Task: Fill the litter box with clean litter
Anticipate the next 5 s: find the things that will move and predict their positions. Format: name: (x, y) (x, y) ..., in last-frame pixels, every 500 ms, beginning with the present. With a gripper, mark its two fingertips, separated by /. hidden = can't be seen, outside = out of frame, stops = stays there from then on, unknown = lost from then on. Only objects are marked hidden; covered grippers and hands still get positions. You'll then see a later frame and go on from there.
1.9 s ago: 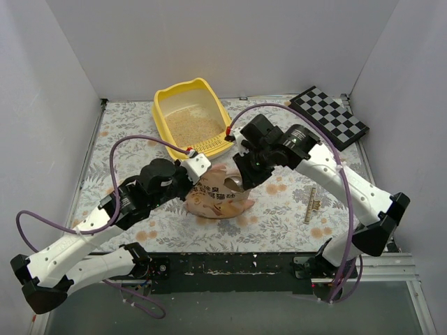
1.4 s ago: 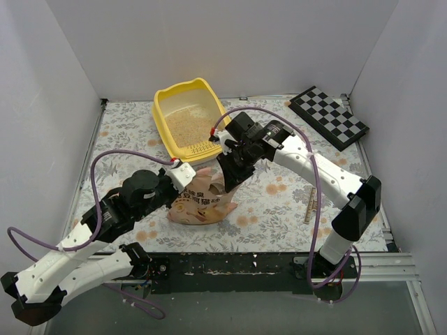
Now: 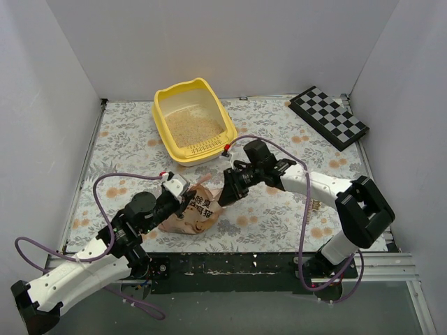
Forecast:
metal scoop: hidden hidden hidden (241, 200) (249, 208) (251, 207) (252, 207) (255, 207) (258, 200) (262, 193) (267, 176)
tan printed litter bag: (193, 209) (197, 210) (200, 211) (204, 212) (213, 214) (217, 213) (217, 213) (217, 212) (217, 211) stops
robot's left gripper: (196, 190)/(197, 191) (198, 190)/(199, 191) (198, 192)/(199, 193) (210, 196)/(211, 197) (218, 200)/(219, 201) (220, 202)/(221, 204) (219, 201)/(220, 202) (217, 198)/(218, 200) (215, 197)/(216, 198) stops
robot's right gripper: (217, 205)/(218, 204) (228, 201)/(228, 201) (245, 198)/(245, 198) (259, 199)/(259, 199) (267, 211)/(267, 211) (269, 209)/(269, 209) (272, 213)/(273, 213) (276, 215)/(277, 216) (282, 216)/(282, 217) (287, 215)/(287, 217) (292, 197)/(292, 197)

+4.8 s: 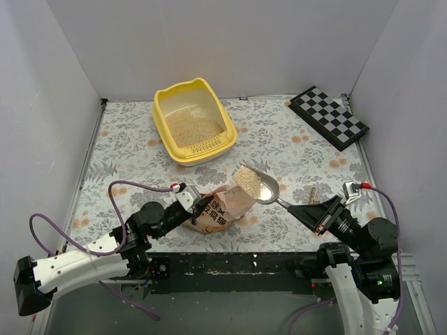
metal scoop: (264, 189) (264, 148) (239, 126) (218, 119) (208, 115) (210, 118) (235, 123) (253, 133) (248, 164) (243, 195) hidden
robot's right gripper: (289, 206)/(290, 207) (288, 167)/(288, 168) (254, 143)/(254, 144) (231, 122)/(233, 122) (219, 126)/(222, 124) (215, 130)/(217, 127) (243, 117)/(247, 114) (271, 163)/(274, 160) (283, 204)/(286, 201) (262, 204)/(264, 201) (236, 208)/(238, 206)

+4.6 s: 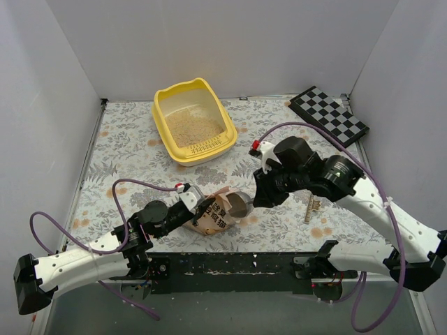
metal scoop: (242, 203) hidden hidden (235, 204) (237, 203) (246, 211) (247, 211) (251, 213) (254, 214) (257, 215) (259, 214)
robot's left gripper: (215, 197)/(216, 198) (214, 198)/(215, 199) (209, 196)/(211, 197) (209, 196)/(211, 197) (210, 195)/(211, 197) (221, 202)/(222, 204) (226, 210)/(227, 212) (225, 207)/(226, 209) (223, 205)/(224, 207) (219, 201)/(220, 203) (214, 197)/(215, 198)
robot's right gripper: (254, 204)/(257, 202) (231, 211)/(233, 209) (222, 211)/(223, 211) (239, 206)/(240, 205) (254, 206)/(255, 205) (262, 216)/(262, 216) (263, 216)/(264, 216) (268, 219)/(268, 219) (272, 222)/(273, 223) (278, 225)/(279, 226) (282, 227)/(283, 228)

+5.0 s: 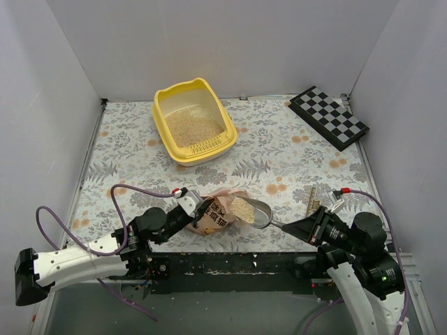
metal scoop: (259, 214) (262, 194) (254, 155) (235, 133) (217, 114) (200, 108) hidden (247, 111) (262, 182) (255, 200) (241, 202)
robot's left gripper: (213, 197)/(215, 198) (210, 195)/(212, 196) (209, 195)/(210, 196) (208, 195)/(209, 196) (207, 194)/(209, 196) (205, 192)/(206, 194) (205, 192)/(206, 194) (206, 192)/(207, 194) (207, 192)/(208, 194) (207, 192)/(209, 194) (211, 195)/(212, 197)
robot's right gripper: (283, 227)/(284, 227) (285, 210)/(285, 211) (276, 174)/(276, 175) (247, 121)/(248, 123) (216, 106)/(219, 106) (210, 121)/(212, 119) (219, 121)/(221, 118) (260, 129)/(264, 126) (281, 190)/(284, 187) (273, 203)/(275, 200) (248, 202)/(251, 199)

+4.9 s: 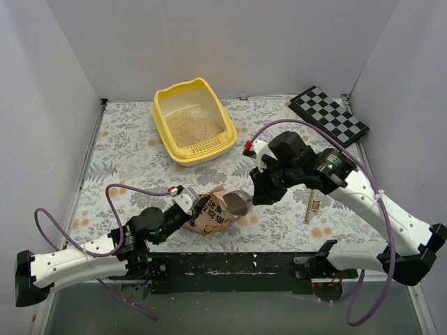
metal scoop: (241, 202) hidden hidden hidden (234, 210) (240, 209) (245, 208) (250, 208) (254, 209) (256, 209) (259, 203)
robot's right gripper: (253, 202)/(256, 199) (231, 205)/(233, 203) (223, 211)/(225, 210) (230, 211)/(231, 210) (246, 211)/(247, 210) (258, 213)/(258, 213) (263, 214)/(264, 215) (269, 216)/(270, 217) (274, 218)/(275, 219) (280, 221)/(281, 222) (283, 219)/(283, 220)

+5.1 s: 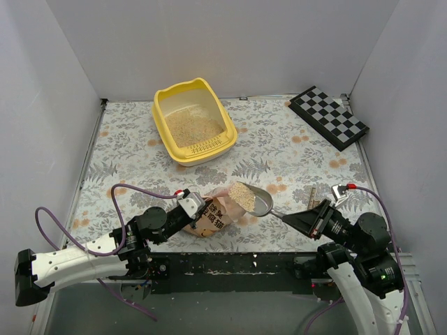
metal scoop: (259, 202) (258, 173) (243, 141) hidden hidden hidden hidden (285, 124) (279, 148) (272, 153) (273, 153)
robot's right gripper: (283, 216)/(283, 217) (281, 193)/(281, 194) (263, 157)/(264, 158) (231, 115)/(233, 115) (207, 121)/(210, 120) (210, 127)/(213, 124) (241, 109)/(244, 106) (296, 145)/(300, 145) (289, 162)/(290, 164) (281, 164)/(283, 169) (285, 145)/(296, 151)

